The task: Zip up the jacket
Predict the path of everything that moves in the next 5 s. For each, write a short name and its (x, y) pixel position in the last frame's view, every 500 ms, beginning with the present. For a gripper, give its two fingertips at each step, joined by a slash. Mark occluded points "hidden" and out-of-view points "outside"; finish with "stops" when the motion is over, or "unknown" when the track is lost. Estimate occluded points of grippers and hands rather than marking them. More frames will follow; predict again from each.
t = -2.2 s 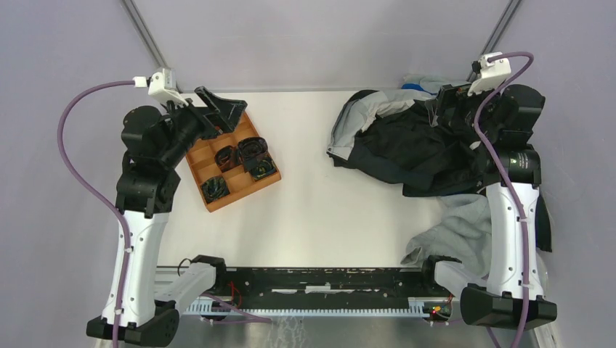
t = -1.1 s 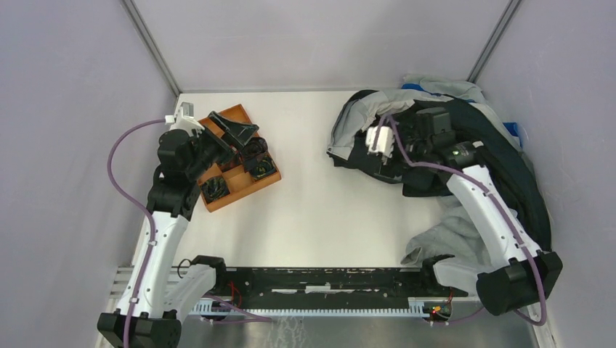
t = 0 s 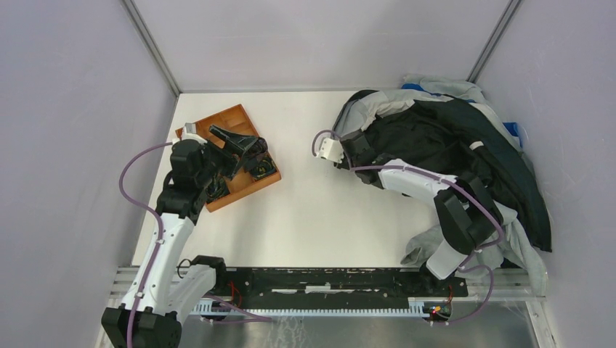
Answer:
grey and black jacket: (445, 154) (425, 152) (405, 151) (392, 160) (391, 166) (385, 157) (370, 131) (349, 127) (328, 147) (312, 172) (310, 186)
robot's left gripper: (245, 157)/(254, 137) (248, 149)/(256, 133) (253, 134)/(259, 124) (292, 142)/(309, 154) (315, 145)/(334, 158) (322, 134)/(322, 134) (288, 49)/(288, 49) outside outside (244, 83)/(244, 83) (225, 123)/(254, 124)
robot's right gripper: (362, 155)/(362, 154) (379, 42)/(379, 42) outside (359, 63)/(359, 63) (359, 68)/(359, 68) (359, 69)/(359, 69) (377, 7)/(377, 7) outside (323, 14)/(323, 14) (328, 109)/(329, 108) (351, 165)/(362, 145)

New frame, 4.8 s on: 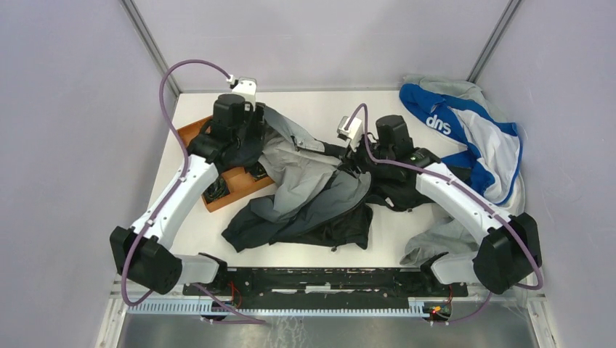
robot's left gripper: (235, 120)/(257, 124) (232, 121)/(260, 118) (270, 151)/(282, 135) (297, 162)/(311, 146) (305, 142)/(313, 134) (298, 143)/(308, 133) (288, 152)/(291, 151) (238, 200)/(242, 199) (209, 196)/(213, 194) (204, 189)/(209, 188) (210, 174)/(214, 173)
robot's right gripper: (338, 166)/(346, 152) (365, 159)/(376, 134) (359, 166)/(366, 140) (358, 167)/(365, 142) (359, 167)/(367, 141) (359, 167)/(367, 140) (365, 157)/(375, 133) (344, 157)/(355, 140) (327, 143)/(339, 130) (323, 155)/(330, 148) (336, 108)/(336, 108)

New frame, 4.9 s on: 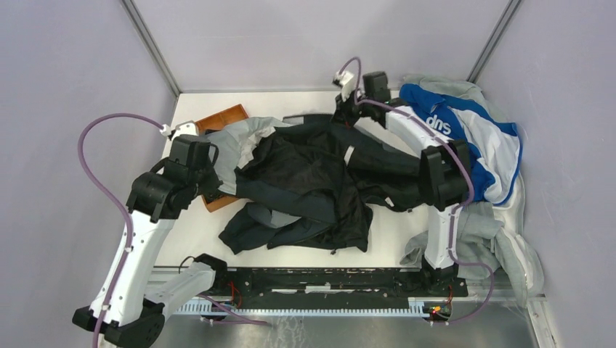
grey and black jacket: (316, 183) (335, 148) (322, 116) (316, 162) (315, 180) (316, 179) (316, 174) (319, 162) (322, 108) (333, 123) (338, 149)
robot's left gripper: (209, 178)/(213, 177) (217, 94)/(222, 93) outside (232, 68)/(236, 67) (263, 167)/(267, 167) (263, 163)/(267, 163) (263, 163)/(266, 163) (260, 128)/(264, 128) outside outside outside
robot's right gripper: (333, 120)/(333, 120) (362, 21)/(362, 21) outside (395, 68)/(395, 68) (384, 180)/(398, 165) (352, 151)/(363, 135) (356, 151)/(360, 146) (353, 121)/(353, 121) outside outside outside

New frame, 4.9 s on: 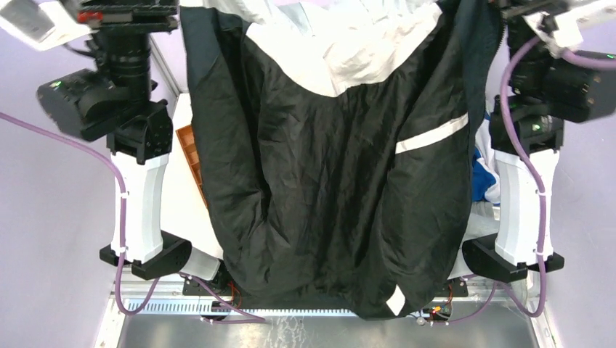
robot's left gripper: outside outside (258, 4)/(263, 3) (267, 17)/(271, 16) (250, 35)/(273, 23) (222, 80)/(248, 71) (237, 190)/(253, 174) (232, 223)/(244, 204) (228, 223)/(240, 203) (231, 214)/(237, 204) (227, 187)/(227, 187)
robot's right gripper: outside outside outside (383, 11)/(383, 11) (361, 42)/(384, 26) (369, 97)/(386, 70) (362, 169)/(370, 150) (362, 176)/(371, 156) stops

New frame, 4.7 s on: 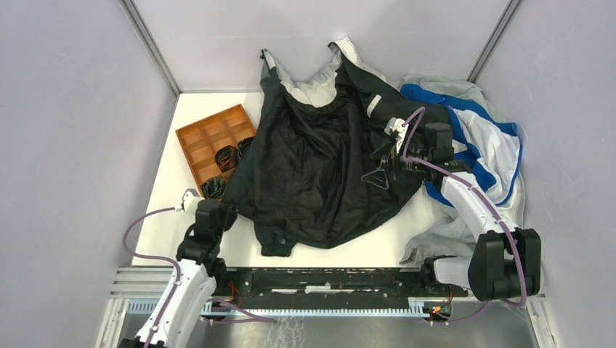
robot's left gripper: (233, 206)/(233, 206) (241, 158)/(241, 158) (348, 200)/(358, 209) (303, 165)/(329, 177) (284, 191)/(307, 190) (285, 189)/(307, 187) (279, 186)/(302, 183) (276, 183)/(299, 180) stops
robot's right gripper: (362, 177)/(371, 157) (371, 160)/(382, 141) (401, 147)/(420, 135) (416, 131)/(438, 120) (430, 126)/(450, 116) (437, 126)/(445, 122) (441, 119)/(441, 119) (388, 216)/(385, 199) (380, 206)/(376, 178) (378, 187)/(378, 158) (384, 162)/(390, 134)

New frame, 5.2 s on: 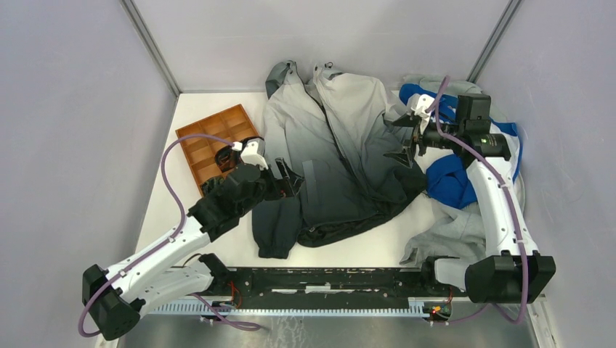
robot's right gripper: (383, 152)/(392, 124) (381, 154)/(390, 127) (381, 156)/(391, 130) (382, 158)/(392, 132) (383, 160)/(394, 136) (372, 189)/(377, 166) (365, 190)/(369, 181) (359, 168)/(359, 168) (338, 123)/(341, 121) (362, 135)/(375, 119) (382, 159)/(376, 132)

